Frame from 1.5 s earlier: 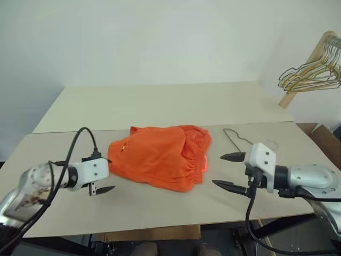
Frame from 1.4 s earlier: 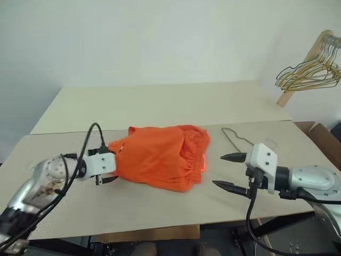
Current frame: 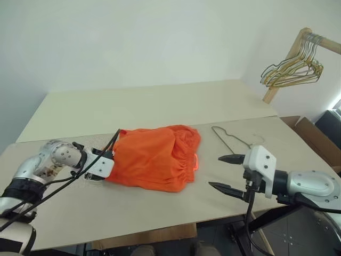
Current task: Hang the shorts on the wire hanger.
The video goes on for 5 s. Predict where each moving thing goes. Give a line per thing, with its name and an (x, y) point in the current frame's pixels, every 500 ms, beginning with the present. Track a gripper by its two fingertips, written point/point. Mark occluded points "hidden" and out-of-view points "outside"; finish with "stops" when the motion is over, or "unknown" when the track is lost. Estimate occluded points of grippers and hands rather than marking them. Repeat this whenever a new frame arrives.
orange shorts: (152, 158) (152, 158) (152, 158) (153, 155) (155, 149) (160, 105) (167, 46) (161, 124) (159, 154) (163, 170) (165, 173)
olive wire hanger: (238, 150) (238, 149) (237, 149) (237, 149) (237, 149) (236, 148) (226, 142) (218, 141) (228, 147) (232, 149) (235, 149)
left gripper: (114, 163)/(111, 176) (116, 163)/(115, 170) (118, 161)/(118, 164) (119, 156)/(119, 158) (125, 138)/(125, 140) (121, 71)/(122, 73) (98, 20)/(99, 20) (131, 112)/(132, 115) (122, 181)/(122, 184) (125, 209)/(124, 217) (129, 177)/(131, 195)
right gripper: (218, 158)/(208, 182) (205, 162)/(198, 181) (188, 167)/(185, 179) (184, 164)/(184, 167) (195, 138)/(195, 141) (206, 71)/(206, 74) (214, 31)/(214, 34) (194, 131)/(194, 134) (202, 168)/(204, 171) (215, 184)/(219, 192) (222, 179)/(225, 194)

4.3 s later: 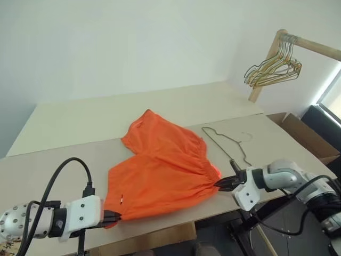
orange shorts: (161, 169) (165, 171) (165, 176) (163, 178) (160, 180) (157, 180) (157, 180) (155, 181) stops
olive wire hanger: (231, 149) (234, 149) (236, 150) (233, 149) (229, 147) (224, 147) (220, 147) (209, 138) (198, 130) (188, 124) (186, 124)
left gripper: (121, 215)/(120, 219) (130, 199)/(130, 216) (120, 121)/(128, 136) (151, 89)/(163, 99) (169, 82)/(182, 90) (173, 116)/(180, 130) (161, 142)/(163, 157) (158, 131)/(160, 145) (155, 119)/(157, 133) (156, 133)/(157, 146) (155, 131)/(157, 146)
right gripper: (214, 185)/(217, 188) (217, 184)/(222, 197) (235, 165)/(232, 180) (249, 158)/(246, 165) (248, 163)/(246, 166) (242, 161)/(241, 163) (244, 159)/(243, 163) (240, 140)/(240, 143) (237, 121)/(237, 124) (228, 112)/(227, 115) (226, 112)/(225, 115)

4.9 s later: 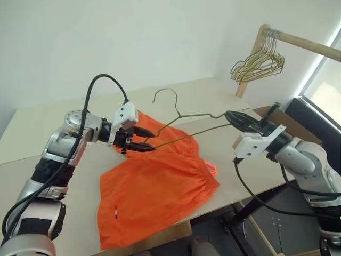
olive wire hanger: (186, 125) (185, 122) (184, 124) (183, 126) (182, 124) (182, 124) (182, 125) (182, 129) (174, 138) (175, 141) (176, 145)
left gripper: (156, 136)/(157, 149) (153, 113)/(159, 133) (153, 126)/(158, 146) (153, 133)/(158, 155) (154, 139)/(158, 161) (155, 148)/(156, 157) (154, 150)/(154, 153) (152, 148)/(152, 150) (144, 155)/(144, 157) (145, 156)/(145, 158) (146, 157)/(145, 160)
right gripper: (226, 111)/(225, 115) (225, 112)/(224, 115) (224, 113)/(223, 116) (223, 115)/(222, 117) (223, 113)/(222, 116) (224, 112)/(223, 115) (223, 116)/(222, 118) (227, 123)/(218, 151) (233, 116)/(222, 142) (226, 130)/(218, 149) (220, 144)/(215, 156)

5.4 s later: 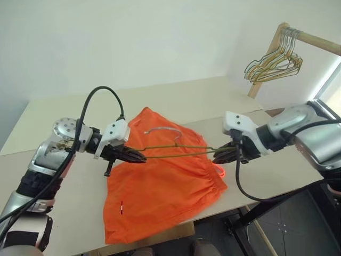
olive wire hanger: (177, 148) (177, 146) (177, 144) (177, 143) (176, 143) (180, 145) (209, 155) (258, 165) (249, 187) (245, 189) (240, 176)
left gripper: (147, 158)/(146, 161) (146, 158)/(145, 161) (145, 159)/(145, 161) (145, 159)/(145, 162) (145, 159)/(144, 162) (147, 143)/(148, 155) (156, 120)/(161, 144) (166, 120)/(175, 146) (166, 134)/(173, 162) (164, 137)/(170, 165) (157, 141)/(162, 169)
right gripper: (214, 155)/(213, 162) (213, 150)/(211, 168) (211, 143)/(208, 167) (209, 141)/(206, 161) (208, 151)/(207, 161) (211, 168)/(211, 171) (230, 187)/(229, 189) (261, 204)/(260, 206) (256, 227)/(255, 229) (257, 229)/(256, 230) (249, 212)/(249, 213)

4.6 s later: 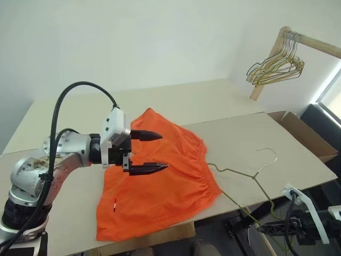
orange shorts: (157, 179) (159, 174) (156, 175) (159, 175) (159, 173) (159, 172) stops
olive wire hanger: (245, 188) (239, 173) (245, 185) (262, 176) (262, 173) (250, 173) (254, 172) (244, 173) (252, 171) (242, 171) (244, 173)
left gripper: (163, 138)/(169, 165) (156, 142)/(160, 170) (155, 140)/(159, 167) (155, 138)/(160, 165) (155, 138)/(160, 165) (154, 140)/(159, 166) (153, 138)/(159, 165) (152, 142)/(158, 169) (153, 139)/(159, 166) stops
right gripper: (258, 228)/(257, 230) (247, 207)/(247, 209) (265, 225)/(264, 227) (280, 214)/(279, 216) (276, 208)/(275, 210) (261, 205)/(260, 207) (263, 206)/(263, 208) (252, 207)/(251, 209) (264, 207)/(263, 210) (254, 208)/(253, 210) (256, 209)/(256, 211)

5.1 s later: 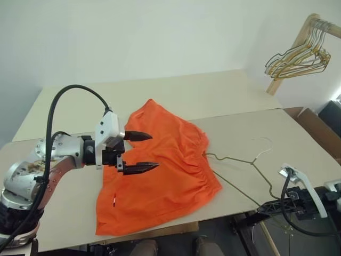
orange shorts: (158, 171) (158, 171) (156, 171) (157, 169) (146, 179) (146, 179) (149, 176) (152, 173) (150, 170) (148, 170) (147, 171)
olive wire hanger: (245, 173) (224, 161) (212, 154) (212, 155) (210, 174) (207, 167) (206, 155) (207, 148) (194, 136) (181, 130) (182, 133)
left gripper: (153, 138)/(159, 164) (153, 137)/(159, 164) (151, 138)/(157, 164) (150, 137)/(157, 164) (150, 137)/(158, 165) (150, 137)/(157, 164) (150, 136)/(157, 164) (152, 131)/(157, 159) (159, 109)/(159, 137) (165, 100)/(155, 127) (161, 111)/(152, 135)
right gripper: (257, 209)/(257, 211) (233, 191)/(233, 193) (219, 181)/(219, 183) (220, 184)/(219, 186) (227, 208)/(226, 210) (220, 197)/(220, 199) (213, 181)/(213, 183) (213, 174)/(212, 176) (207, 161)/(207, 162) (202, 151)/(202, 153) (206, 153)/(206, 154)

